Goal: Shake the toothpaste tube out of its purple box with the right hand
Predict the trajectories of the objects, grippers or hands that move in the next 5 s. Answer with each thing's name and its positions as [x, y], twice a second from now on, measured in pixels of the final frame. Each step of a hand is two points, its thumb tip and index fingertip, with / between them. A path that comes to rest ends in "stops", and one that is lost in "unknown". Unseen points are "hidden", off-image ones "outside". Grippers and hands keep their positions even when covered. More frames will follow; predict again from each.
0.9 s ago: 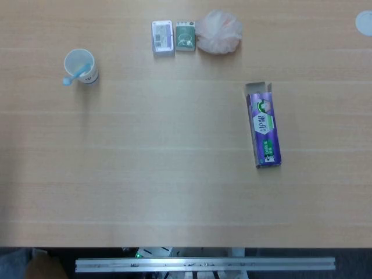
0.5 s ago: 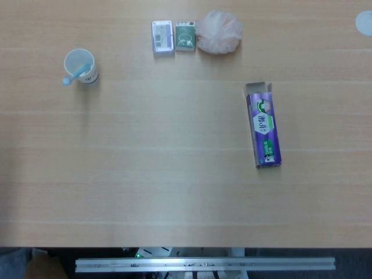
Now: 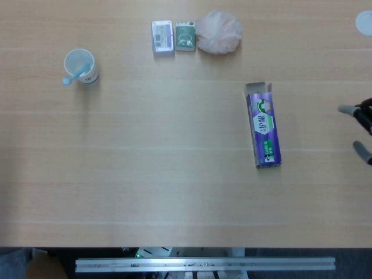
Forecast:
purple toothpaste box: [264, 127] [264, 127] [264, 127] [272, 120] [277, 116] [278, 116] [277, 116] [272, 115] [245, 96] [241, 95] [245, 92]
toothpaste tube: hidden hidden hidden hidden hidden hidden hidden hidden hidden [221, 112] [173, 145]
right robot hand: [356, 144]/[339, 108] [287, 164]/[257, 137] [263, 177]/[233, 155] [291, 162]/[264, 140] [311, 148]/[286, 119] [314, 137]/[287, 97] [307, 132]/[286, 96] [295, 126]/[280, 101] [266, 106]/[248, 82] [251, 103]/[233, 83] [255, 101]/[236, 79]

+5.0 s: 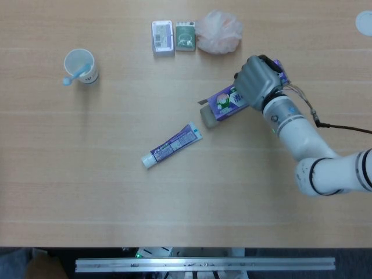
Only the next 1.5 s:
purple toothpaste box: [245, 92] [259, 105] [264, 106] [267, 106]
right robot hand: [255, 101]/[236, 79] [284, 113]/[265, 89] [294, 117]/[271, 84] [327, 112]/[309, 70]

